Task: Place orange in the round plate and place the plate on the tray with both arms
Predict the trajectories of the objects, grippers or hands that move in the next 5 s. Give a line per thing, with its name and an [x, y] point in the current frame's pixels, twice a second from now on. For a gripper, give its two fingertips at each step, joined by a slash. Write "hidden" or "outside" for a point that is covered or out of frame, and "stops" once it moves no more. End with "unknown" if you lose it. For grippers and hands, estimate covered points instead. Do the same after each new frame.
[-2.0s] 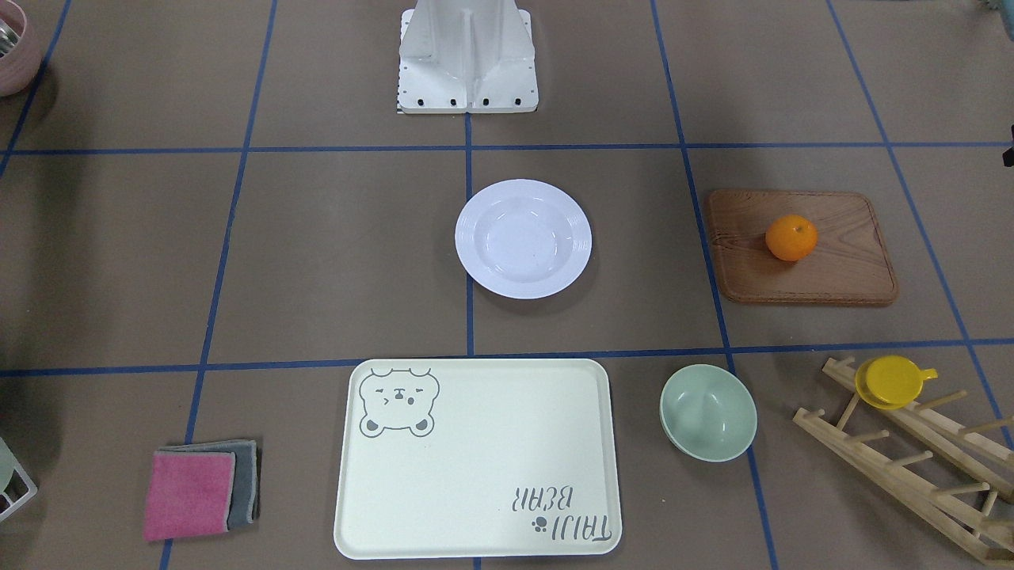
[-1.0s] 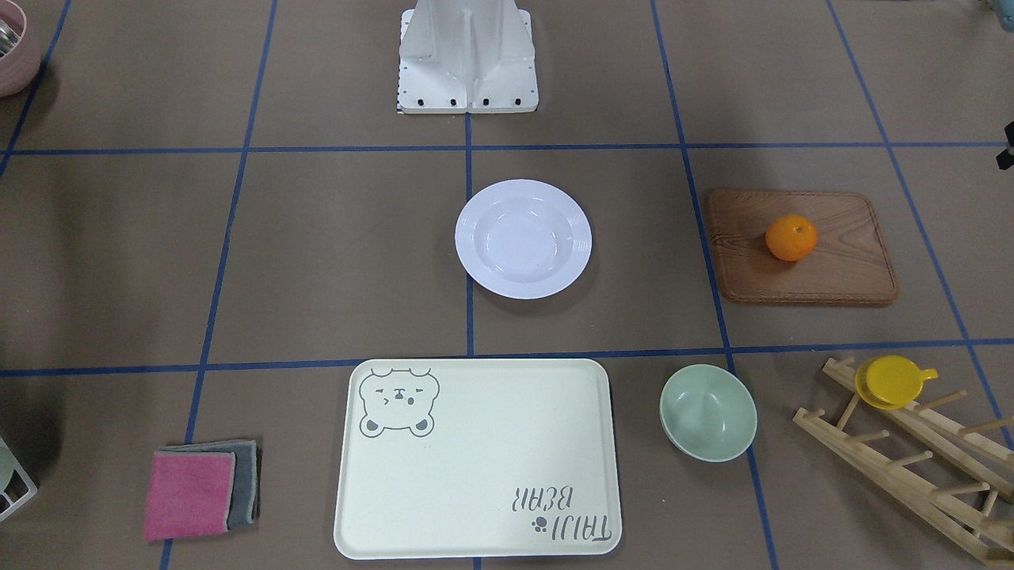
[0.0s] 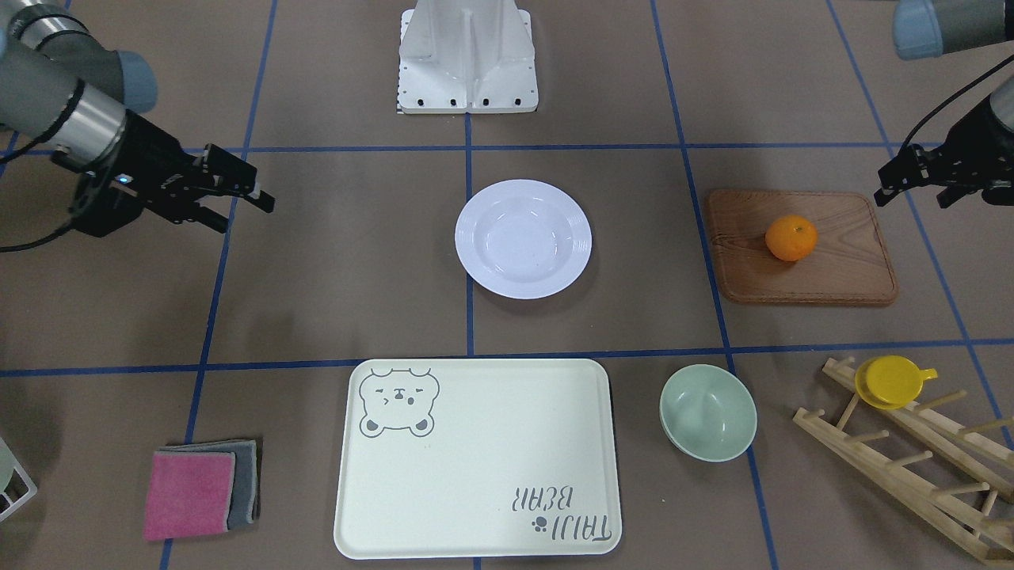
orange: [791, 238] [791, 238] [791, 238] [791, 238] [791, 238] [786, 239] [780, 240] [699, 233] [625, 227] [578, 223] [536, 220]
robot's left gripper: [939, 203]/[880, 201] [881, 221]/[826, 221] [849, 246]/[798, 247] [834, 244]/[786, 247] [820, 239]/[773, 244] [813, 237]/[769, 242] [803, 241]/[765, 244] [742, 236]/[702, 241] [627, 220]/[586, 226] [575, 217]/[534, 222] [559, 219]/[517, 222]
robot's right gripper: [271, 207]/[227, 227] [349, 193]/[311, 215] [375, 189]/[338, 211] [385, 184]/[349, 206] [388, 182]/[352, 205] [389, 182]/[352, 205] [396, 181]/[359, 204] [435, 187]/[399, 212] [455, 215]/[421, 238] [467, 230]/[433, 250] [472, 227]/[439, 247]

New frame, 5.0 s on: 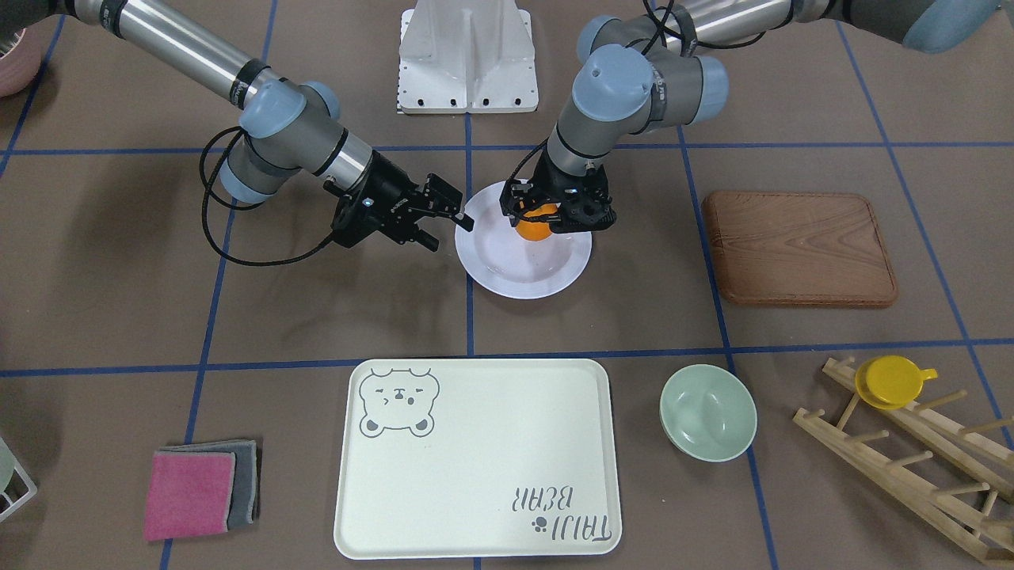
orange: [535, 220] [536, 226] [539, 230] [549, 232] [564, 236] [578, 240] [556, 309] [522, 401] [503, 440] [496, 443] [493, 442]
round white plate: [523, 239] [523, 239] [526, 238] [538, 236] [547, 238] [557, 240] [533, 304] [499, 389] [480, 425] [476, 429] [474, 431]
robot's left gripper: [559, 219]/[518, 222] [567, 221]/[517, 224] [599, 220]/[549, 224] [620, 225]/[568, 228] [637, 229]/[585, 231] [692, 230]/[638, 229] [779, 252]/[722, 243] [833, 267]/[773, 256] [839, 267]/[779, 256] stops
robot's right gripper: [471, 227]/[439, 247] [481, 224]/[449, 244] [496, 225]/[464, 244] [499, 225]/[484, 235] [501, 220]/[498, 222] [508, 221]/[507, 222] [491, 268]/[490, 269] [463, 344]/[462, 344] [450, 370]/[449, 369] [455, 376]/[443, 372] [442, 344]/[390, 339]

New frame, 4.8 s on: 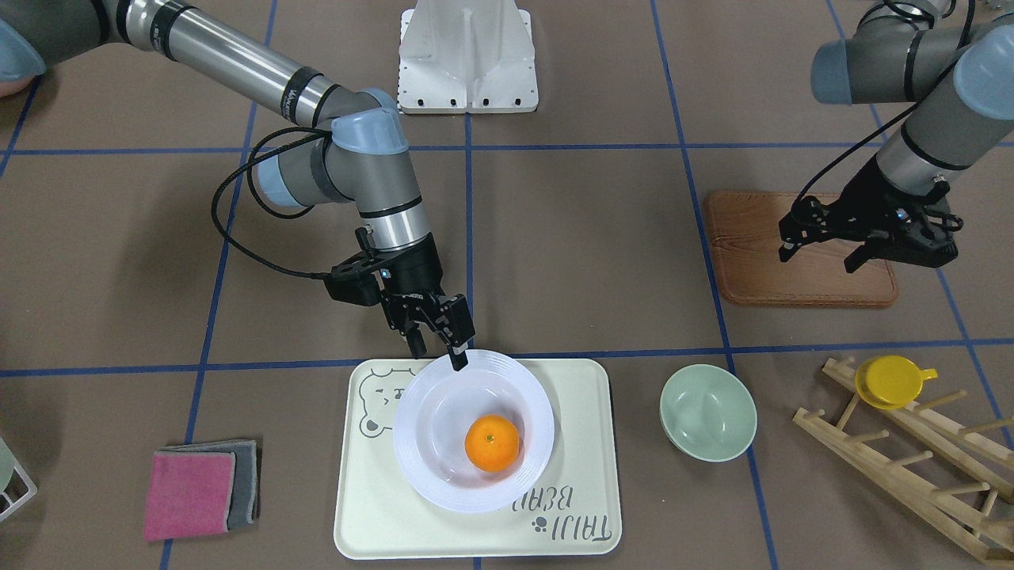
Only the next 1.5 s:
robot's left gripper: [845, 267]/[784, 257] [860, 269]/[799, 257] [956, 258]/[891, 243] [1009, 238]/[944, 227]
robot's right gripper: [459, 365]/[421, 356] [366, 317]/[301, 325] [160, 330]/[77, 348] outside

